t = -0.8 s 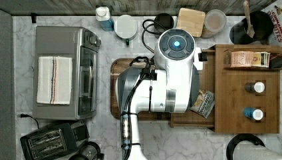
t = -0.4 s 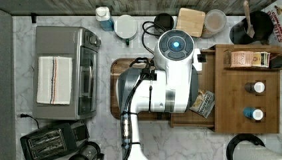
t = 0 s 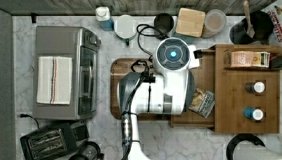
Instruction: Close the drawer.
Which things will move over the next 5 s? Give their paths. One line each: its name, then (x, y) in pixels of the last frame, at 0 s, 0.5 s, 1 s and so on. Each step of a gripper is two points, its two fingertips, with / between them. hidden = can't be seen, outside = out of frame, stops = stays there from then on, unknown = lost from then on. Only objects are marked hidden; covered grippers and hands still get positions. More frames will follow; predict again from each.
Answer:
wooden drawer with black handle: (193, 88) (193, 88) (193, 88) (193, 88) (193, 88) (193, 88) (193, 88) (194, 88) (200, 88) (209, 88) (225, 88)
gray bag of chips: (196, 99) (196, 99) (196, 99) (196, 99) (196, 99) (196, 99) (196, 99) (197, 99) (202, 99) (211, 99) hidden
gripper: (166, 70)/(162, 68) (153, 76)/(149, 75) (157, 73)/(154, 73) (144, 76)/(141, 76) (140, 77)/(136, 77) (144, 86)/(141, 86) (144, 85)/(140, 84) (153, 88)/(150, 88) (162, 89)/(159, 89) (174, 90)/(170, 90) (189, 89)/(186, 90)

